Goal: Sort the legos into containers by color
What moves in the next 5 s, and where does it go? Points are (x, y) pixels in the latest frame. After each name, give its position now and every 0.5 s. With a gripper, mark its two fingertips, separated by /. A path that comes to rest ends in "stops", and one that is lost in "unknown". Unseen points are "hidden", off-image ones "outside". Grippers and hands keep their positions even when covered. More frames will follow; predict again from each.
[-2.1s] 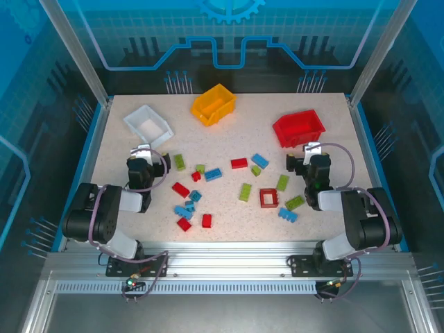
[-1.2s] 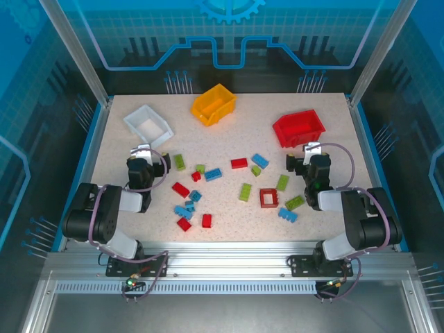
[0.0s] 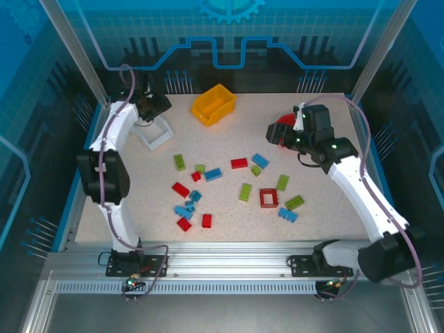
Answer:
white plastic bin: (148, 127) (148, 127) (148, 127) (148, 127) (149, 126) (151, 123) (163, 127) (184, 135) (196, 135) stops
yellow plastic bin: (213, 105) (213, 105) (213, 105) (217, 108) (223, 114) (231, 122) (239, 126) (241, 126) (238, 128) (235, 131) (234, 132)
robot's left gripper: (155, 114)/(166, 107) (156, 119)/(168, 111) (153, 127)/(165, 120) (149, 123)/(162, 116) (152, 117)/(166, 111) (158, 121)/(166, 119) (173, 128)/(175, 127) (205, 136)/(207, 135) (209, 135)/(211, 134) (206, 138)/(215, 135) (204, 132)/(214, 128)
robot's right gripper: (270, 132)/(288, 136) (229, 114)/(243, 120) (216, 103)/(229, 111) (219, 109)/(227, 115) (234, 118)/(237, 119) (245, 123)/(248, 123) (252, 128)/(255, 128) (249, 127)/(252, 127) (247, 128)/(250, 128) (244, 132)/(247, 132) (241, 129)/(250, 130)

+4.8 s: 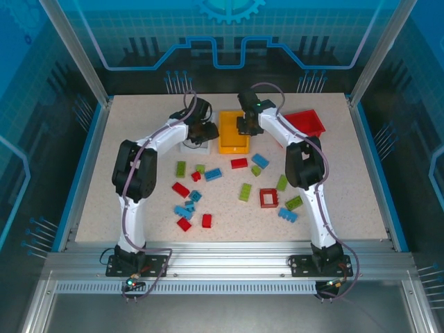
red plastic bin: (299, 128) (299, 128) (299, 128) (281, 134) (270, 143) (268, 135) (264, 130) stops
long green lego brick: (294, 203) (294, 203) (294, 203) (294, 203) (294, 203) (294, 203) (294, 203) (294, 203) (294, 203) (294, 202) (281, 166)
long blue lego brick: (260, 161) (260, 161) (260, 161) (259, 162) (258, 169) (258, 176) stops
small green lego brick: (256, 170) (256, 170) (256, 170) (256, 170) (256, 177) (255, 183) stops
robot's left gripper: (205, 139)/(214, 135) (204, 133)/(214, 129) (242, 157)/(254, 158) (238, 159)/(249, 160) (228, 158)/(240, 160) (220, 157)/(233, 158) (218, 157)/(231, 157) (228, 167)/(243, 169) (240, 196)/(256, 203) (241, 194)/(258, 201) (231, 178)/(248, 182)
robot's right gripper: (243, 132)/(247, 132) (260, 122)/(271, 124) (304, 131)/(312, 141) (302, 133)/(303, 134) (280, 141)/(281, 141) (281, 134)/(282, 134) (272, 130)/(279, 131) (296, 135)/(308, 140) (294, 192)/(306, 203) (291, 196)/(299, 205) (283, 162)/(288, 165)

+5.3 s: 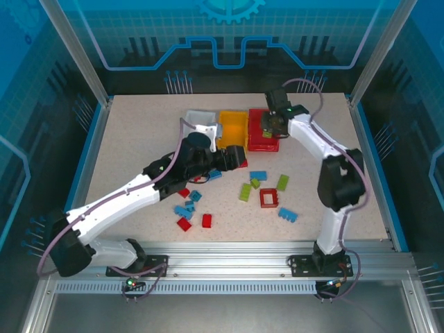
red lego window frame: (268, 198) (268, 198) (268, 198) (268, 198) (268, 198) (255, 184) (203, 135) (198, 128) (199, 128) hidden hidden
robot's left gripper: (226, 152)/(243, 151) (230, 153)/(246, 151) (243, 188)/(258, 186) (256, 198)/(268, 197) (259, 200)/(263, 200) (255, 191)/(257, 191) (191, 136)/(192, 136) (190, 125)/(192, 125) (193, 130)/(194, 130) (190, 131)/(199, 131) (205, 134)/(218, 133)
robot's right gripper: (267, 125)/(272, 126) (259, 131)/(270, 133) (274, 126)/(287, 129) (288, 188)/(303, 190) (285, 193)/(300, 195) (285, 194)/(299, 196) (251, 180)/(266, 180) (227, 164)/(242, 163) (230, 168)/(246, 167) (223, 170)/(240, 167) (271, 191)/(288, 197)

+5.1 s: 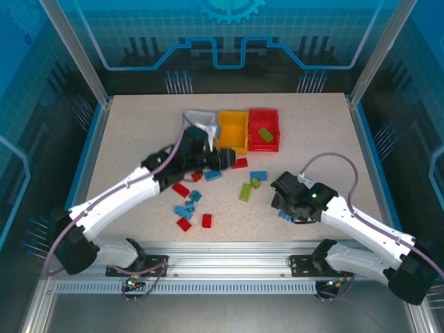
long blue lego brick: (287, 215) (287, 215) (287, 215) (286, 215) (282, 195) (256, 159) (232, 135) stops
robot's left gripper: (221, 154)/(233, 155) (233, 203)/(247, 208) (234, 204)/(247, 208) (236, 204)/(249, 208) (231, 180)/(244, 181) (195, 154)/(208, 148) (193, 144)/(204, 137) (195, 144)/(207, 138) (190, 153)/(202, 146) (173, 172)/(187, 166) (165, 185)/(181, 178)
robot's right gripper: (279, 201)/(296, 209) (281, 207)/(291, 226) (284, 205)/(288, 222) (288, 212)/(289, 217) (285, 185)/(288, 189) (246, 145)/(251, 147) (227, 128)/(231, 129) (226, 129)/(236, 130) (230, 126)/(244, 126) (241, 166)/(256, 165) (230, 187)/(245, 183)

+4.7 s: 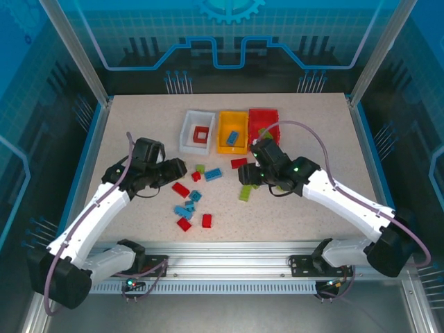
small red lego brick: (196, 176) (196, 176) (196, 176) (196, 176) (196, 176) (196, 176) (195, 176) (194, 176) hidden (198, 129) (200, 132)
robot's left gripper: (169, 176)/(183, 170) (161, 185)/(178, 177) (159, 186)/(177, 179) (170, 171)/(186, 166) (184, 169)/(199, 167) (186, 180)/(201, 176) (186, 182)/(200, 178) (189, 180)/(199, 177) (187, 171)/(194, 169) (190, 131)/(196, 128) (193, 131)/(204, 126)
robot's right gripper: (243, 173)/(257, 171) (227, 190)/(242, 185) (237, 188)/(256, 183) (264, 170)/(283, 172) (261, 174)/(279, 177) (256, 175)/(273, 178) (255, 174)/(272, 177) (254, 175)/(270, 177) (250, 176)/(267, 178) (238, 165)/(254, 165) (237, 166)/(253, 167)

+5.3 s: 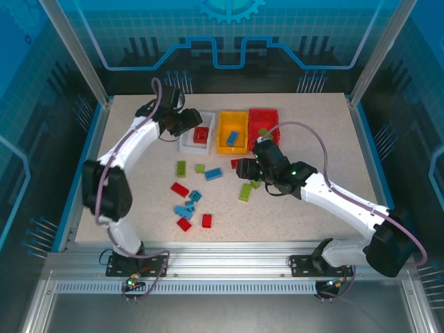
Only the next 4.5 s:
long green lego brick: (245, 192) (245, 192) (245, 192) hidden (260, 133) (256, 133) stops
robot's left gripper: (187, 128)/(199, 122) (196, 192)/(209, 188) (192, 194)/(206, 190) (201, 180)/(215, 177) (199, 180)/(213, 176) (179, 196)/(195, 192) (164, 211)/(176, 201) (174, 215)/(181, 206) stops
robot's right gripper: (241, 166)/(257, 166) (237, 188)/(255, 189) (243, 191)/(248, 192) (258, 143)/(264, 145) (257, 133)/(265, 134) (255, 129)/(269, 130) (223, 199)/(238, 192) (213, 210)/(227, 201) stops

